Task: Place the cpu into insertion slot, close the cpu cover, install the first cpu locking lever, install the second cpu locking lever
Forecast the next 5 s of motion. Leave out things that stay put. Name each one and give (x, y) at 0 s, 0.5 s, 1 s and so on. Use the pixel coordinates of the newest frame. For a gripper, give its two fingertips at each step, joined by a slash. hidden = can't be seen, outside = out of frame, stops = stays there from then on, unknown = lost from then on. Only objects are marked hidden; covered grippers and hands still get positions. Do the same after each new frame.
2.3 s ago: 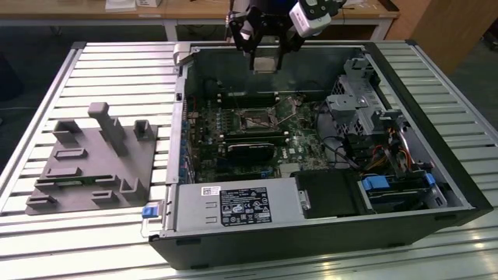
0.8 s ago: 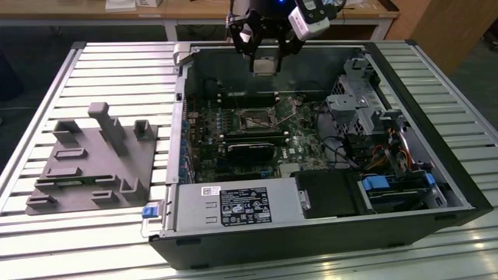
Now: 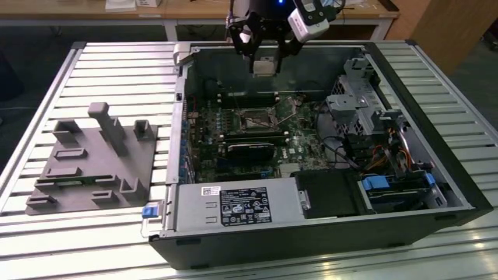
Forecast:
silver CPU: (264, 68) (263, 70) (263, 72) (263, 75) (263, 78) (262, 81) (262, 84) (262, 87) (261, 90) (261, 93) (261, 96)
gripper: (275, 78)/(253, 79) (274, 79)/(252, 79) (274, 81)/(252, 81) (274, 84)/(252, 85) (273, 88)/(252, 88) (273, 90)/(252, 91) (272, 93)/(251, 94) (272, 96)/(251, 97) (271, 99)/(251, 99) (271, 101)/(251, 102) (271, 104)/(251, 105)

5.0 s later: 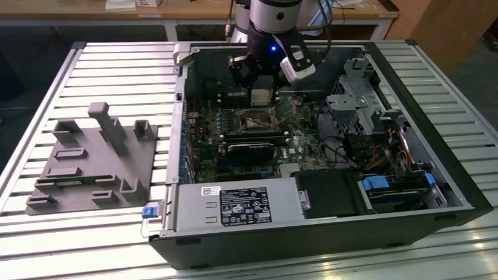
silver CPU: (261, 96) (261, 99) (261, 101) (261, 104) stops
gripper: (271, 104)/(251, 105) (270, 107)/(251, 107) (270, 109)/(250, 110) (270, 111)/(251, 111) (270, 112)/(251, 113) stops

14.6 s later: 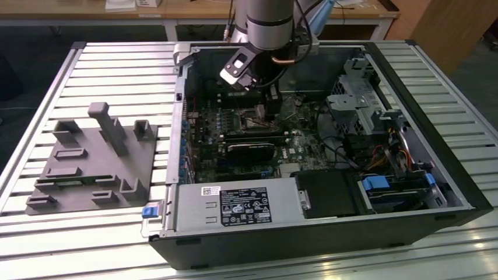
silver CPU: (264, 110) (262, 110) (261, 111) (259, 112) (258, 114) (257, 115) (257, 116) stops
gripper: (270, 125)/(266, 111) (268, 125)/(264, 111) (266, 125)/(262, 112) (264, 126)/(260, 113) (262, 127)/(258, 114) (261, 128)/(257, 115) stops

